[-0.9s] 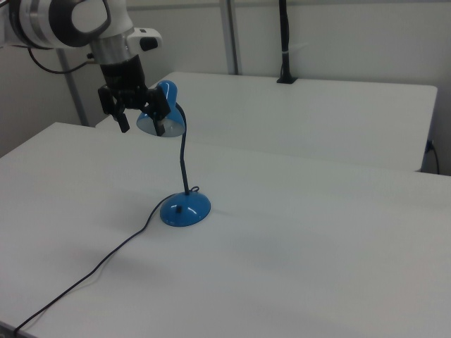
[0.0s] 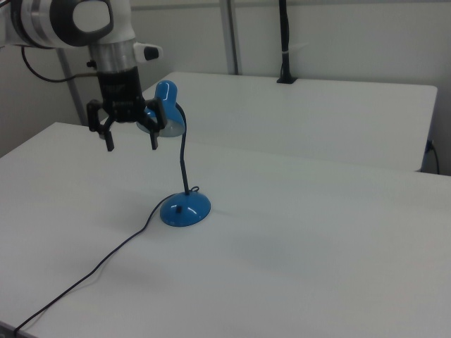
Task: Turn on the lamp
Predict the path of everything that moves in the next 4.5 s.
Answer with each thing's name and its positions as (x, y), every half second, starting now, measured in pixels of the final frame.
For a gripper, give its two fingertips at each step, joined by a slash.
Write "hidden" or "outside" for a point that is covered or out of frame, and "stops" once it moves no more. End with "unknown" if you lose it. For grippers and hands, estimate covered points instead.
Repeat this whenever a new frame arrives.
gripper: (154, 149)/(114, 150) (155, 184)/(129, 184) (161, 206)/(160, 206) (178, 204)/(177, 204) (179, 204)/(179, 204) (178, 203)/(178, 203) (179, 203)/(179, 203) (175, 205)/(175, 205) (142, 213)/(140, 213) (145, 169)/(124, 167)

